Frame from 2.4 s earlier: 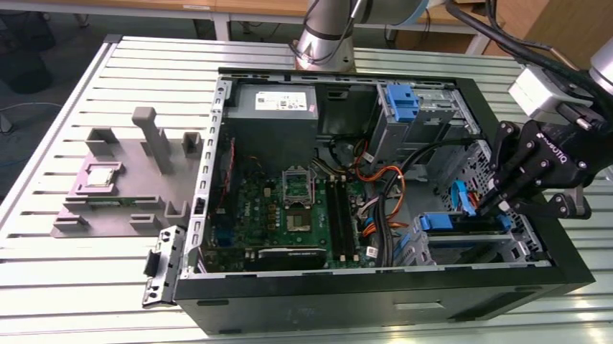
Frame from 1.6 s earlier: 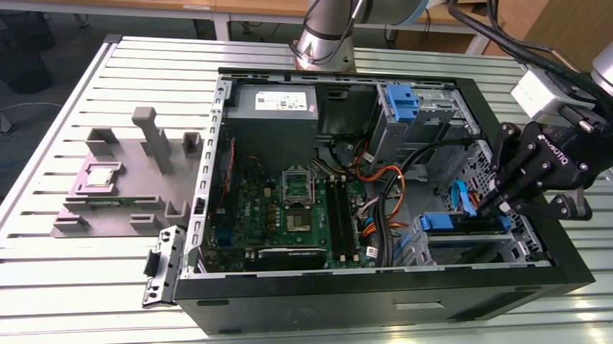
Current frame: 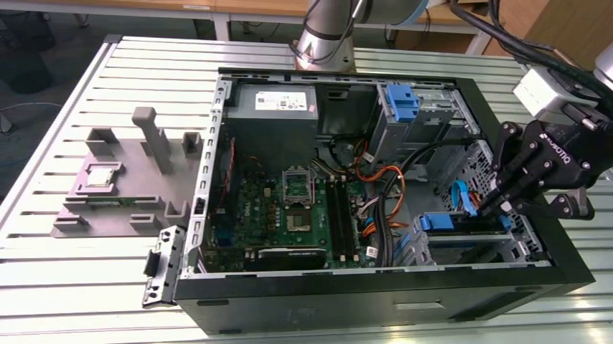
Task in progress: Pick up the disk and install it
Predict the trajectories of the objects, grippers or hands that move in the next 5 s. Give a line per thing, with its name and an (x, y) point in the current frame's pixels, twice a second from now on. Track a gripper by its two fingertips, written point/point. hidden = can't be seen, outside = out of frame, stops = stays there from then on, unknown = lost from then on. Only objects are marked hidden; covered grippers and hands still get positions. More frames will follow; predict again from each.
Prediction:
black robot gripper: (477, 210)/(481, 215) (476, 211)/(480, 216) (476, 212)/(479, 216) (475, 212)/(479, 217) (475, 212)/(479, 217) (475, 212)/(479, 217) (478, 210)/(482, 215) (482, 207)/(486, 212) (486, 205)/(489, 209) stops

